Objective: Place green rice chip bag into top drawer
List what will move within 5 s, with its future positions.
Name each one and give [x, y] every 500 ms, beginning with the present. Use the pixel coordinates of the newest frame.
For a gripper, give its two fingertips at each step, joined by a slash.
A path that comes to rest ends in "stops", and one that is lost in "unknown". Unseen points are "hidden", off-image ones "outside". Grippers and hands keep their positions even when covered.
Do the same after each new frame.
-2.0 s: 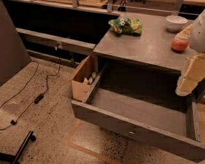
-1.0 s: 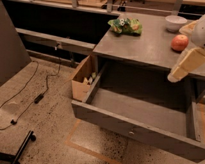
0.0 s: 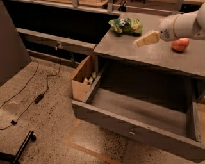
robot gripper with yellow fingers: [135, 44]/[159, 21] [130, 37]/[154, 19] [130, 35]/[154, 17] [128, 37]/[156, 17] [125, 37]/[154, 18] [122, 36]/[151, 20] [120, 33]/[149, 20] [124, 32]/[149, 20] [127, 30]/[143, 21] [129, 28]/[138, 23] [130, 28]/[136, 24]

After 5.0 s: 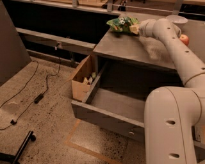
green rice chip bag: [124, 25] [127, 23] [132, 22] [131, 29] [128, 36] [130, 45] [131, 58] [132, 73] [133, 89] [131, 94] [130, 94]
robot gripper with yellow fingers: [130, 28]/[136, 24] [136, 26]/[142, 21] [143, 23]/[149, 18] [143, 30]/[149, 24] [140, 37]/[146, 31] [143, 45]/[150, 38] [146, 57]/[154, 48] [146, 73]/[154, 63] [145, 89]/[152, 80] [141, 94]/[149, 85] [138, 93]/[146, 85]

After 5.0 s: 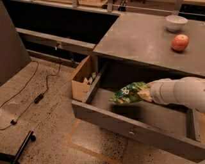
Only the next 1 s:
green rice chip bag: [130, 94] [132, 105] [132, 111]
robot gripper with yellow fingers: [138, 93]/[146, 85] [133, 92]/[145, 81] [131, 88]/[146, 75]

